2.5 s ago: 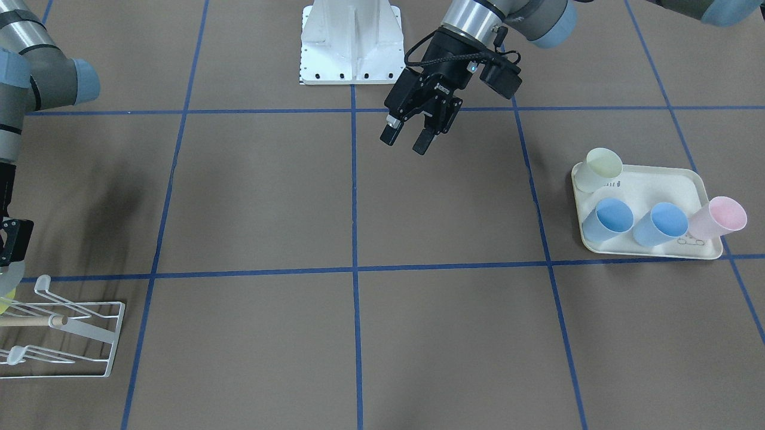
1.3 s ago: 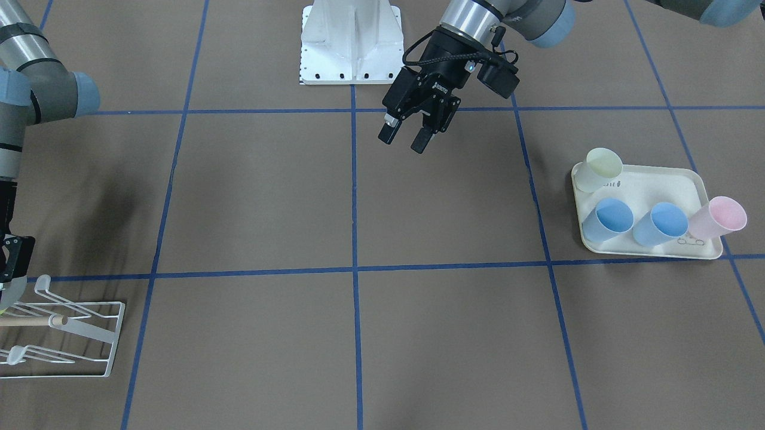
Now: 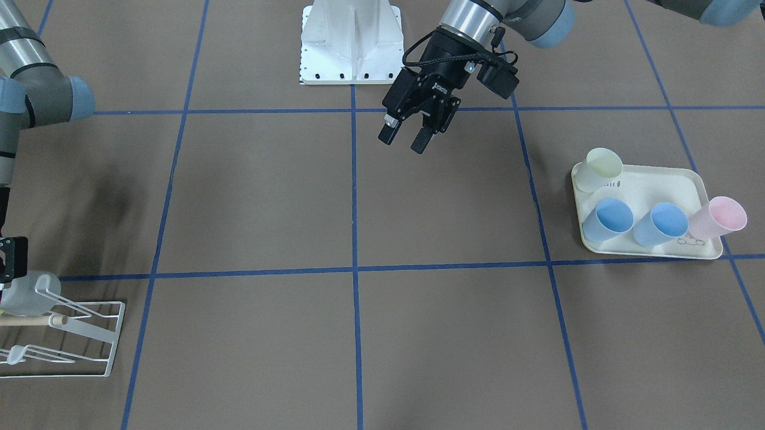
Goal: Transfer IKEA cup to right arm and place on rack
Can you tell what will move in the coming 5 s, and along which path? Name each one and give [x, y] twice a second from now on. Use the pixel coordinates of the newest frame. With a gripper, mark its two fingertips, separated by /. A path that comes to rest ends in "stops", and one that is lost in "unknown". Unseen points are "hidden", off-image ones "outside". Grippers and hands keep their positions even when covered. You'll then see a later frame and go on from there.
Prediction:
cream white cup: [599, 170] [599, 170] [599, 170] [599, 170] [599, 170] [599, 170] [599, 170] [599, 170] [602, 167] [621, 150] [635, 141]
robot's left gripper: [415, 151]/[386, 141] [428, 148]/[397, 139] [518, 136]/[479, 135] [645, 136]/[604, 137] [671, 143]/[631, 149] [636, 149]/[600, 157] [635, 151]/[600, 160] [632, 156]/[605, 163] [623, 155]/[601, 161] [617, 142]/[616, 142] [654, 126]/[654, 127]
robot's right gripper: outside outside [21, 251]/outside [88, 187]/[49, 202] [170, 152]/[145, 168] [228, 131]/[204, 147] [253, 127]/[228, 142] stops

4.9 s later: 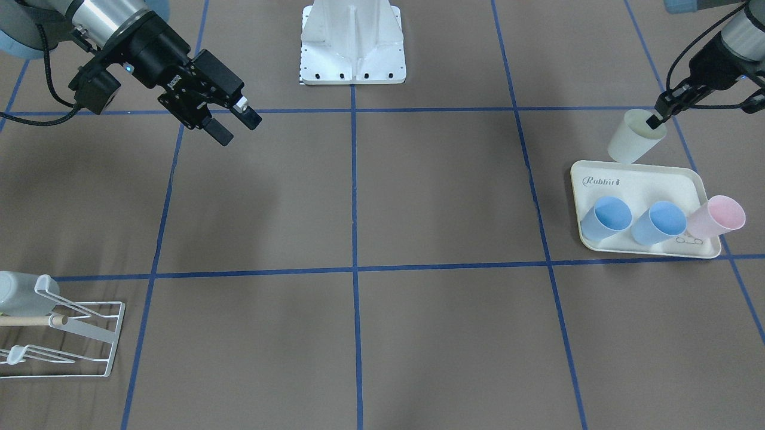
cream white cup: [636, 136] [630, 160] [569, 155] [500, 147] [441, 137] [398, 121] [356, 105] [323, 94] [317, 94] [310, 93] [304, 93]
robot's left gripper: [652, 126]/[651, 126] [645, 144]/[645, 144] [583, 151]/[583, 152] [495, 147]/[495, 147] [436, 114]/[436, 114] [365, 87]/[366, 87] [341, 88]/[342, 88] [326, 84]/[327, 84] [315, 85]/[315, 85] stops
robot's right gripper: [257, 125]/[231, 141] [258, 120]/[232, 138] [257, 113]/[234, 134] [273, 101]/[258, 127] [282, 92]/[280, 118] [290, 95]/[290, 119] [293, 97]/[294, 120] stops

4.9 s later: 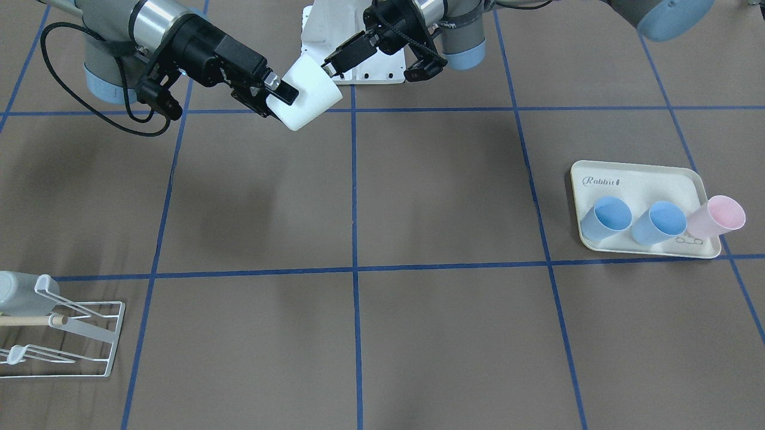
cream white cup: [305, 93] [303, 92] [302, 91] [280, 108] [236, 145] [162, 200] [100, 240] [65, 250] [36, 261] [34, 271] [32, 280]
robot's left gripper: [310, 83]/[310, 82] [308, 82]/[308, 82] [304, 83]/[307, 82] [310, 80]/[318, 71] [319, 88]/[321, 70] [353, 116]/[334, 92] [400, 136]/[370, 127] [432, 142]/[398, 137] stops
robot's right gripper: [295, 99]/[296, 122] [296, 99]/[297, 121] [302, 107]/[302, 123] [294, 112]/[295, 128] [236, 154]/[234, 173] [165, 216]/[148, 231] [77, 263]/[41, 263] [37, 269]/outside [40, 280]/outside [34, 287]/outside [27, 297]/outside

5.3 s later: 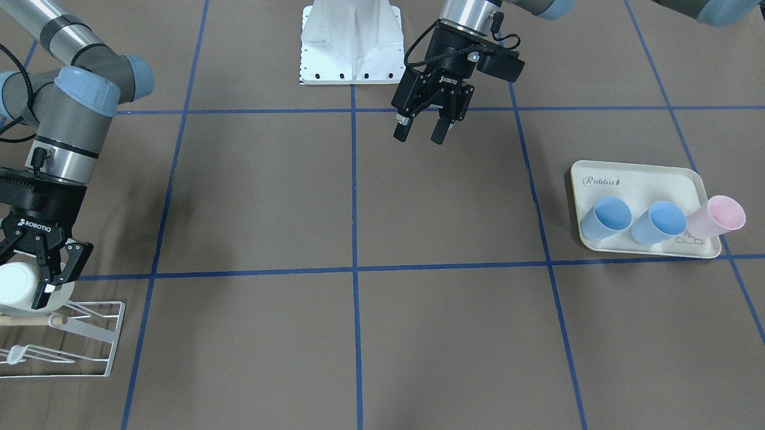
cream white cup: [31, 287] [35, 286] [40, 285] [50, 286] [61, 289] stops
robot's left gripper: [435, 143]/[401, 139] [435, 143]/[401, 139] [435, 143]/[401, 139] [435, 142]/[401, 139] [439, 143]/[405, 140] [497, 151]/[459, 155] [609, 163]/[561, 168] [713, 181]/[662, 180] outside/[742, 199] outside/[753, 203] outside/[754, 211]
robot's right gripper: [34, 307]/outside [32, 307]/outside [46, 304]/[1, 293] [55, 303]/outside [71, 282]/[8, 270] [109, 233]/[48, 233] [176, 186]/[126, 198] [247, 152]/[207, 168] [305, 138]/[271, 153] [324, 142]/[293, 158] [326, 141]/[295, 157]

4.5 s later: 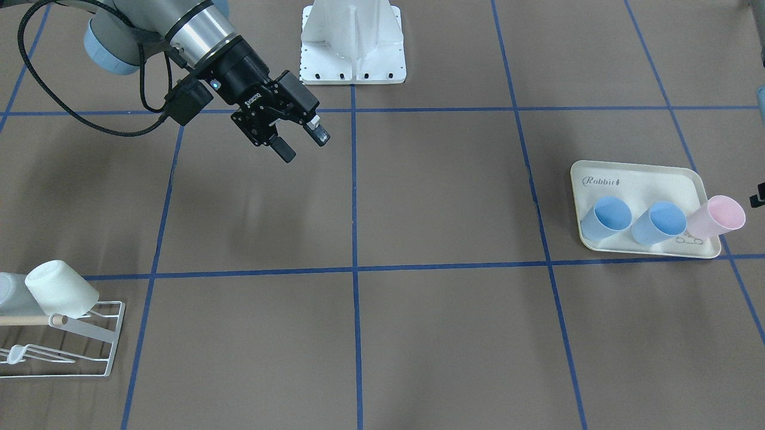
pink cup: [717, 217] [717, 217] [717, 217] [717, 217] [715, 215] [751, 212] [764, 223] [764, 241] [637, 217] [509, 192] [443, 171]
robot's left gripper: outside/[753, 202] outside/[755, 211] outside/[736, 210] [758, 212]/[721, 212] [735, 214]/[731, 214] outside outside outside [622, 202]/[621, 202] [512, 179]/[512, 179] [446, 157]/[447, 157]
robot's right gripper: [324, 142]/[292, 158] [326, 141]/[295, 157] [325, 142]/[294, 158] [324, 141]/[294, 157] [324, 142]/[293, 158] [324, 142]/[293, 158] [321, 142]/[290, 158] [320, 136]/[290, 154] [320, 121]/[294, 142] [317, 116]/[303, 138] [322, 130]/[312, 151]

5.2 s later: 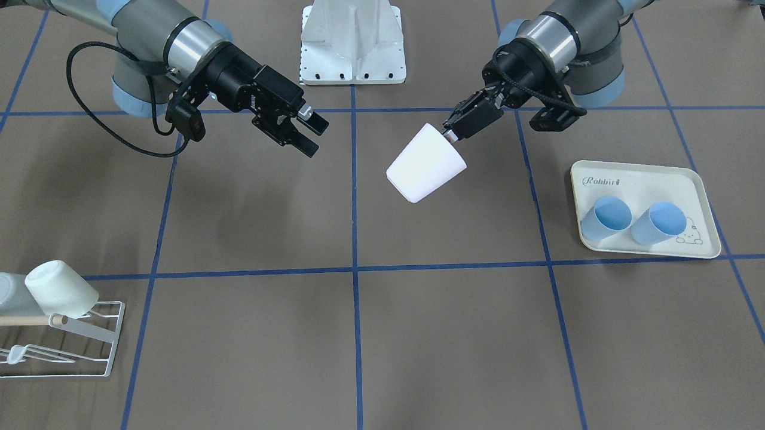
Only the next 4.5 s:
pink cup: [427, 164] [414, 149] [400, 134] [387, 119] [379, 118] [370, 117] [362, 117] stops
robot's left gripper: [430, 152]/[431, 152] [411, 133]/[412, 133] [396, 117]/[397, 117] [386, 111]/[386, 111] [379, 108]/[380, 108] [368, 107]/[369, 107] [362, 109]/[363, 109] stops
robot's right gripper: [324, 130]/[315, 151] [339, 115]/[333, 140] [349, 106]/[345, 133] [349, 104]/[346, 131] [350, 106]/[347, 132] [351, 109]/[348, 134] [352, 110]/[349, 134] [351, 112]/[348, 136] stops

